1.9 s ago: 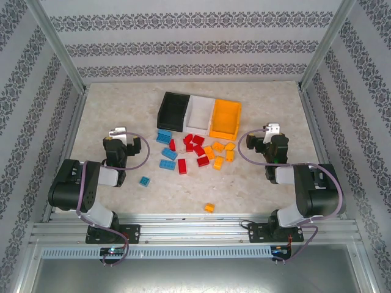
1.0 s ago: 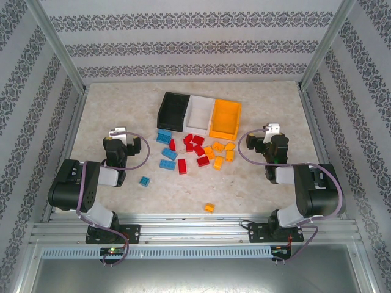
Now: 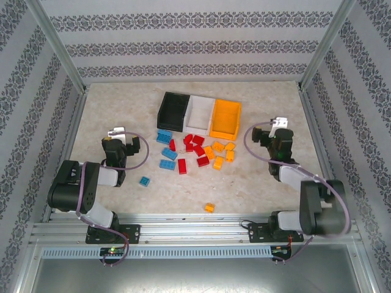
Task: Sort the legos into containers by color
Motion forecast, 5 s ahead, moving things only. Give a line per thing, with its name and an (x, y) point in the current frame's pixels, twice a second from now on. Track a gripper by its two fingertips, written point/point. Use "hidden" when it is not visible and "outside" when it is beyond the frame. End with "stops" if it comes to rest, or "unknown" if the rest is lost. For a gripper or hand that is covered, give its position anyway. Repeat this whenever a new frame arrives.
small square orange brick: (210, 208) (210, 208) hidden hidden hidden hidden hidden hidden hidden hidden (222, 126)
robot's left gripper: (111, 137)/(132, 136) (95, 116)/(118, 108) (140, 150)/(160, 151) (145, 168)/(163, 171) stops
robot's right gripper: (259, 127)/(280, 129) (242, 122)/(260, 127) (205, 190)/(220, 182) (204, 216)/(217, 204) (207, 214)/(217, 204) (208, 207)/(214, 202) (209, 198)/(214, 195) (218, 176)/(224, 175) (224, 132)/(230, 133) (216, 119)/(223, 119) (218, 118)/(232, 119)

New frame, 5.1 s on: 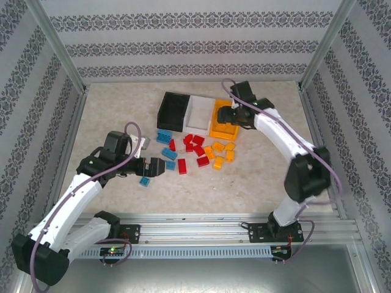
stepped orange brick: (230, 156) (230, 156) hidden hidden hidden hidden hidden hidden hidden hidden (230, 117)
robot's left gripper: (147, 164)/(165, 167) (162, 133)/(179, 135) (168, 137)/(184, 140) (168, 134)/(184, 139) (168, 134)/(184, 139) (169, 134)/(184, 139) (171, 136)/(186, 141) (172, 137)/(187, 143) (171, 140)/(187, 145) (175, 154)/(191, 158) (179, 163)/(191, 166)
robot's right gripper: (222, 118)/(236, 119) (226, 156)/(241, 156) (224, 160)/(238, 160) (223, 156)/(232, 157) (229, 156)/(235, 157) (227, 135)/(233, 136) (220, 117)/(227, 117) (219, 114)/(227, 115) (219, 123)/(232, 124) (220, 154)/(234, 155) (221, 158)/(234, 159)

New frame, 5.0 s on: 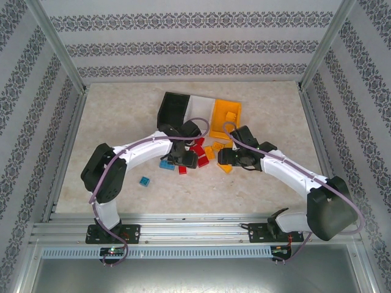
long red brick: (182, 166) (182, 166) (183, 166) hidden (195, 117) (197, 119) (199, 123) stops
robot's left gripper: (179, 163)/(191, 166) (175, 168)/(188, 171) (180, 167)/(187, 169) (181, 154)/(188, 156) (191, 113)/(197, 115) (188, 116)/(200, 119) (167, 120)/(185, 125) (146, 147)/(167, 149) (142, 154)/(163, 155) (144, 156)/(165, 156) (146, 169)/(167, 168)
robot's right gripper: (221, 158)/(234, 159) (223, 160)/(235, 161) (223, 160)/(235, 161) (223, 160)/(235, 161) (218, 166)/(230, 167) (215, 171)/(227, 171) (198, 167)/(212, 164) (195, 166)/(209, 163) (196, 163)/(205, 160) (196, 148)/(205, 146) (198, 108)/(208, 108)

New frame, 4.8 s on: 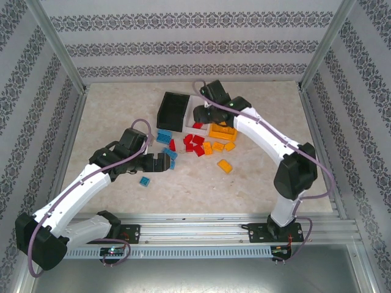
robot's left gripper: (146, 163)/(167, 163) (146, 175)/(166, 174) (140, 179)/(161, 177) (138, 186)/(158, 185) (139, 183)/(155, 183) (145, 181)/(155, 181) (145, 174)/(157, 174) (144, 181)/(154, 182) (147, 179)/(154, 179) (156, 133)/(163, 132) (169, 113)/(175, 112)
robot's right gripper: (198, 116)/(208, 115) (194, 110)/(204, 109) (191, 112)/(204, 111) (193, 129)/(207, 128) (196, 150)/(210, 149) (192, 153)/(206, 151) (193, 153)/(207, 152) (193, 153)/(207, 152) (193, 154)/(207, 153) (196, 160)/(210, 158) (199, 164)/(213, 163)

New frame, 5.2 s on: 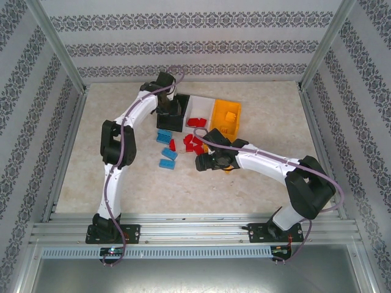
long blue brick: (167, 164) (167, 164) (167, 164) (167, 164) hidden hidden hidden hidden hidden (178, 110) (178, 110)
robot's left gripper: (170, 113)/(176, 113) (167, 115)/(178, 115) (157, 121)/(173, 120) (153, 161)/(170, 162) (157, 169)/(174, 171) (160, 166)/(177, 169) (160, 165)/(173, 167) (155, 135)/(169, 136) (165, 111)/(178, 111) (161, 114)/(179, 114) (151, 134)/(171, 132)
robot's right gripper: (200, 165)/(214, 163) (200, 172)/(214, 170) (202, 179)/(216, 177) (217, 177)/(233, 175) (220, 179)/(236, 178) (217, 175)/(233, 175) (213, 172)/(228, 172) (207, 173)/(222, 173) (206, 175)/(221, 175) (215, 169)/(231, 169) (218, 161)/(233, 160)

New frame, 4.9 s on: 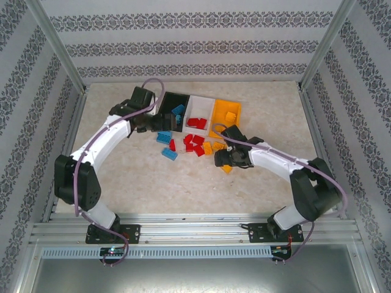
long orange brick: (225, 166) (225, 166) (227, 170) (226, 139) (226, 112) (219, 121) stops
robot's left gripper: (152, 127)/(172, 125) (150, 141)/(170, 138) (151, 145)/(170, 142) (151, 150)/(170, 147) (151, 158)/(170, 155) (150, 161)/(169, 158) (155, 161)/(174, 159) (164, 152)/(182, 155) (163, 150)/(180, 155) (161, 156)/(179, 160) (158, 152)/(177, 158)
robot's right gripper: (219, 161)/(234, 161) (217, 164)/(229, 163) (222, 165)/(228, 164) (220, 133)/(227, 132) (226, 110)/(233, 110) (219, 106)/(231, 106) (223, 138)/(236, 138) (219, 151)/(232, 151) (217, 155)/(230, 155) (214, 157)/(227, 157) (214, 160)/(227, 160)

